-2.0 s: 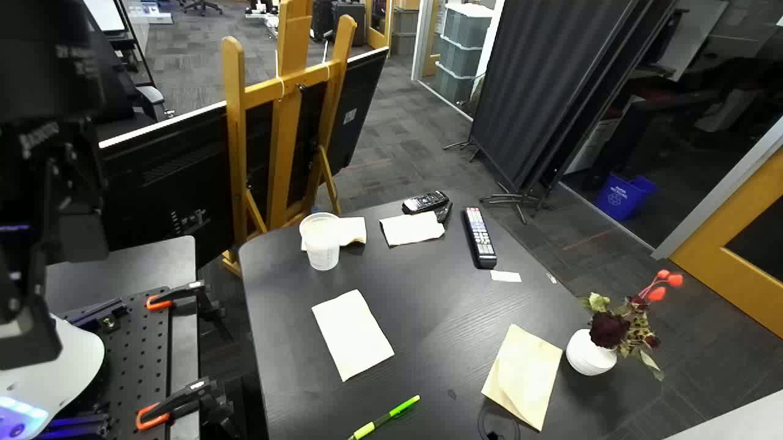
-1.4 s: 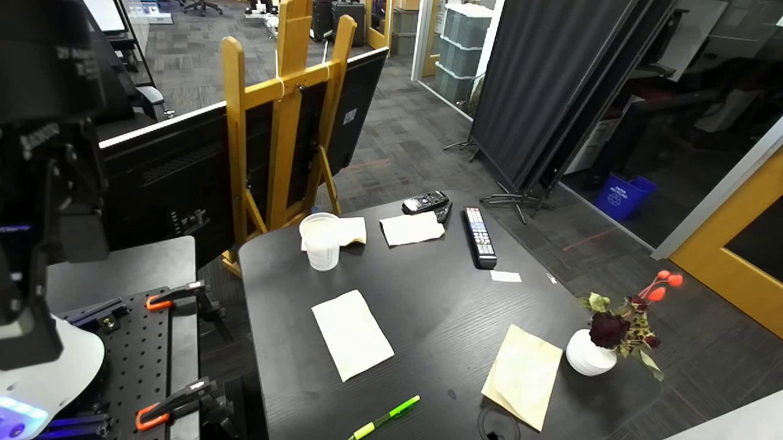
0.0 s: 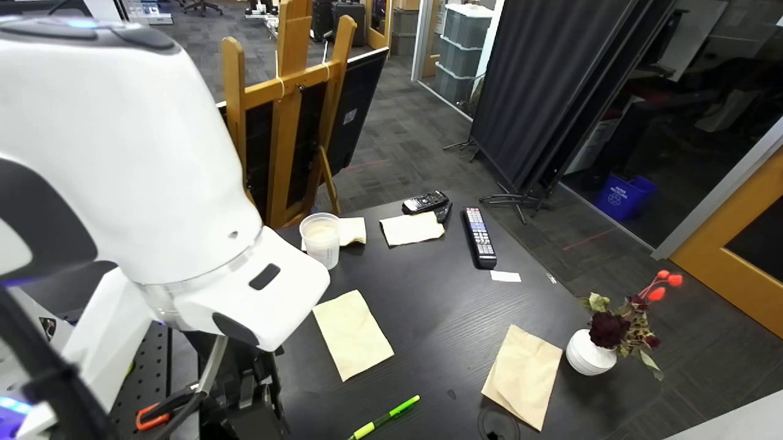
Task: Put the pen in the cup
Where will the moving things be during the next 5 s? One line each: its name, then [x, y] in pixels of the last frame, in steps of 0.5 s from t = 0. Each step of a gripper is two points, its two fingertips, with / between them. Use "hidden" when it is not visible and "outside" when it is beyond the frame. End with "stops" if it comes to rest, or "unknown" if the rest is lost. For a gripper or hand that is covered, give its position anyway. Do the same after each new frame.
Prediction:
green pen: [384, 418] [384, 418] [384, 418] [384, 418] [384, 418] [384, 418] [384, 418] [385, 422] [390, 427] [404, 388] [423, 309]
gripper: [283, 432]/[277, 357] [285, 431]/[280, 355] [308, 428]/[299, 359] [320, 435]/[307, 371] outside/[331, 383] outside/[362, 394] outside/[384, 397] outside/[395, 414] [409, 430]/[404, 421] [419, 390]/[414, 382] [441, 303]/[435, 297]

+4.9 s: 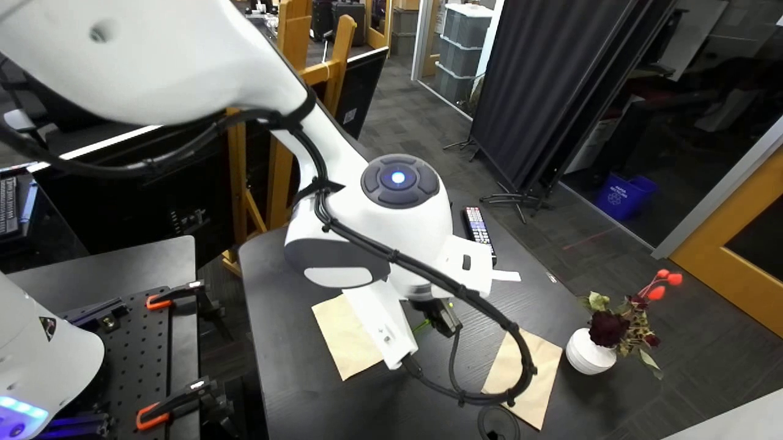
green pen: [421, 326] [428, 260] [419, 234] [410, 211] [400, 188] hidden hidden hidden hidden hidden hidden
gripper: [437, 325]/[432, 318] [441, 257]/[435, 252] [431, 218]/[424, 213] [429, 223]/[423, 218] [414, 185]/[408, 180] [399, 154]/[393, 150] [365, 138]/[358, 135] [348, 137]/[340, 134] [350, 136]/[342, 135] [337, 142]/[329, 142] [323, 151]/[315, 151]

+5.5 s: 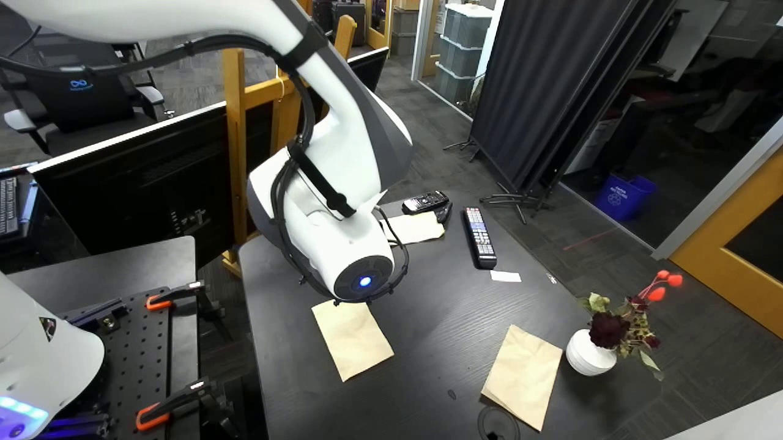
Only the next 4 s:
gripper: [315, 161]/[307, 161] [311, 172]/[303, 172] [319, 168]/[311, 169] [320, 170]/[312, 170] [320, 181]/[313, 181] [319, 195]/[312, 195] [317, 209]/[310, 209] [326, 217]/[299, 215] [336, 209]/[295, 207]

